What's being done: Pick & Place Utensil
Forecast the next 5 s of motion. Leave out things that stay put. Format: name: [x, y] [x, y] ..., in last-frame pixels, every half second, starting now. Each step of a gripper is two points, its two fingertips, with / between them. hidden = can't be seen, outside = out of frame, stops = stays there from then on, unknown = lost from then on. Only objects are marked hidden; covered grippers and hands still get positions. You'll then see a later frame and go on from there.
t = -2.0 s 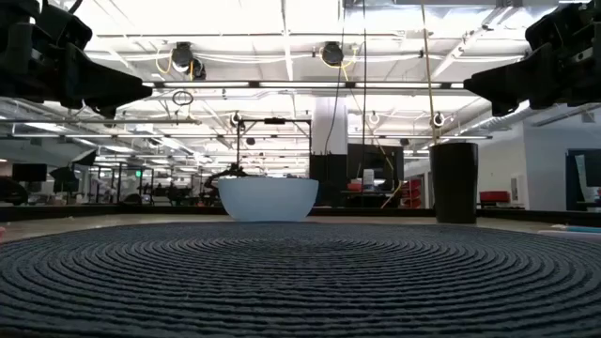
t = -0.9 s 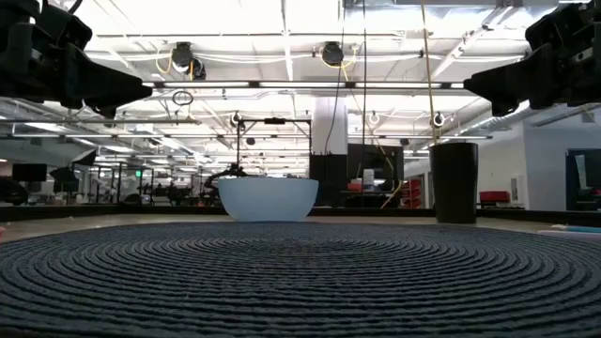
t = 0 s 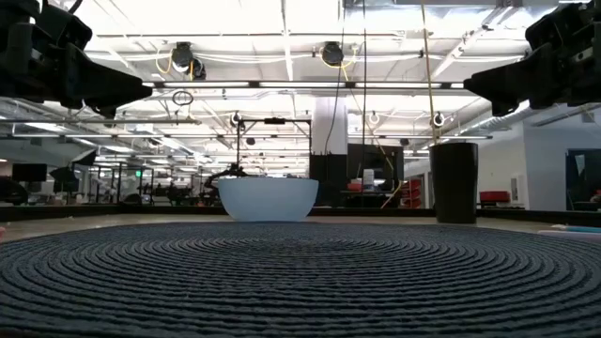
robot's left gripper: [150, 89]/[141, 82] [150, 90]/[141, 83] [152, 62]/[143, 52] [151, 44]/[143, 29] [163, 65]/[155, 53] [194, 90]/[190, 85] [212, 74]/[211, 71] [233, 108]/[232, 108] [246, 147]/[243, 150] [250, 166]/[244, 168] [246, 189]/[240, 192]
robot's right gripper: [469, 113]/[463, 117] [467, 97]/[461, 104] [467, 92]/[461, 100] [473, 89]/[466, 99] [495, 39]/[482, 50] [517, 3]/[499, 16] [453, 22]/[446, 28] [438, 23]/[432, 29] [429, 12]/[419, 22] [431, 17]/[420, 27] [431, 17]/[421, 27]

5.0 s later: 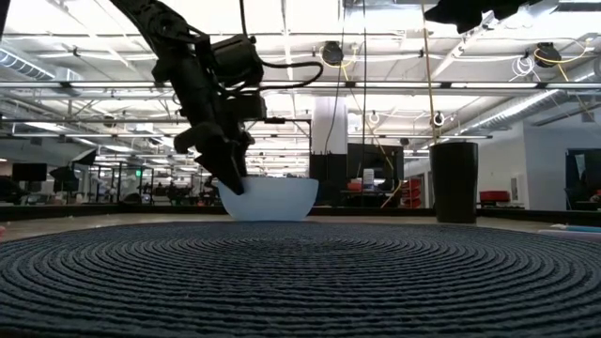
light blue bowl: [269, 198] [266, 198] [248, 198] [248, 196] [246, 189] [245, 139] [254, 105] [264, 80] [276, 134] [264, 136] [263, 147]
robot's left gripper: [246, 189]/[240, 192] [244, 189]/[242, 191] [241, 191]/[241, 191] [241, 191]/[241, 191] [237, 187]/[237, 188] [238, 125]/[238, 125] [238, 84]/[237, 83] [240, 44]/[240, 43] [245, 98]/[242, 97] [225, 103]/[224, 102] [226, 115]/[225, 114]
robot's right gripper: [431, 17]/[421, 27] [431, 17]/[421, 27] [431, 17]/[421, 27] [431, 17]/[421, 27] [431, 17]/[421, 27] [432, 18]/[421, 28] [432, 18]/[421, 28] [432, 19]/[422, 30] [439, 20]/[426, 33] stops

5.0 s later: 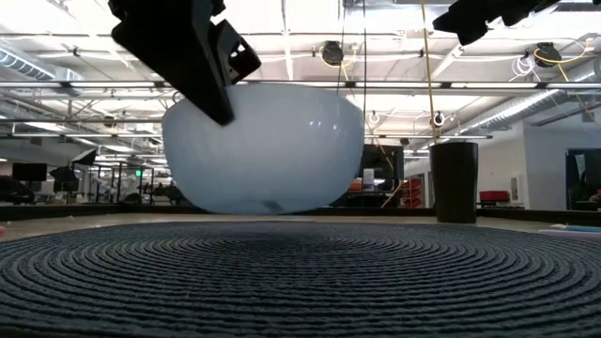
light blue bowl: [263, 147] [262, 189] [265, 187] [261, 186] [257, 185] [254, 185] stops
robot's left gripper: [226, 115]/[225, 114] [222, 133]/[221, 133] [224, 146]/[211, 141] [200, 152]/[195, 151] [197, 149]/[189, 146] [200, 135]/[197, 133] [187, 130]/[175, 124] [204, 136]/[187, 128] [209, 120]/[173, 99] [198, 37]/[192, 24] [119, 49]/[123, 38]
robot's right gripper: [441, 23]/[428, 36] [441, 23]/[428, 36] [441, 23]/[428, 36] [441, 23]/[428, 36] [441, 23]/[428, 36] [441, 23]/[428, 36] [441, 23]/[428, 36] [441, 23]/[428, 36] [441, 23]/[428, 36] [448, 26]/[433, 39] outside

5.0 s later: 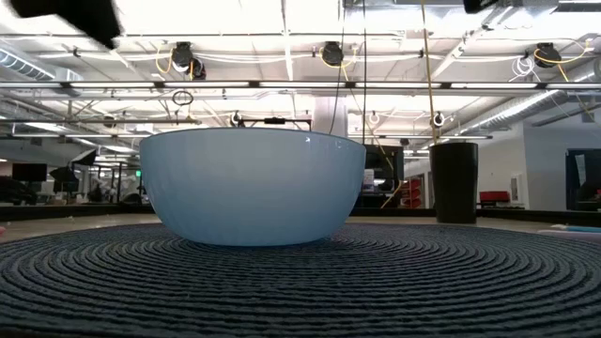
robot's left gripper: [119, 49]/[123, 38] outside outside outside outside outside outside outside outside outside outside

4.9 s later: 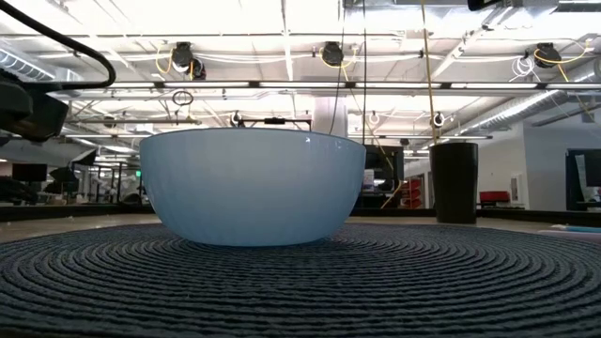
pink-handled utensil: hidden hidden hidden hidden [1, 228] [1, 228] [1, 228] [4, 228] [15, 223] [23, 211] [51, 145]
robot's left gripper: outside outside outside outside outside outside outside outside [2, 224]/[5, 224] [27, 214]/[30, 215] [80, 140]/[83, 140]

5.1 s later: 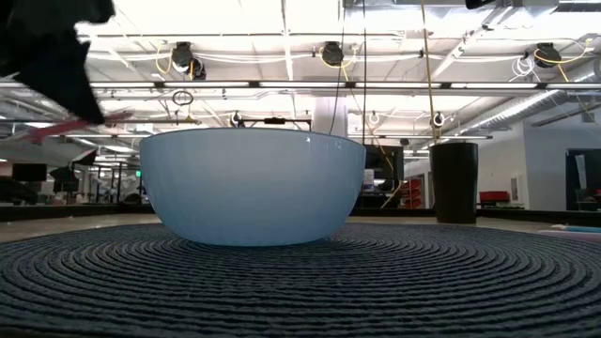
light blue bowl: [252, 185] [252, 185] [252, 185] [252, 185] [252, 185] [252, 185] [252, 185] [252, 185] [256, 185] [263, 185] [264, 185]
pink-handled utensil: [58, 129] [132, 83] [197, 50] [226, 72] [256, 94] [276, 119] [278, 143] [271, 158] [265, 172] [267, 178] hidden
robot's left gripper: [97, 124]/[100, 123] [166, 50]/[170, 47] [239, 9]/[243, 4] [270, 18]/[275, 14] [295, 47]/[302, 43] [295, 69]/[302, 66] [297, 101]/[305, 98] [286, 113]/[293, 110] [286, 131]/[293, 129] [284, 140]/[295, 137] [279, 141]/[300, 134]
robot's right gripper: outside outside outside outside outside outside/[468, 3] stops

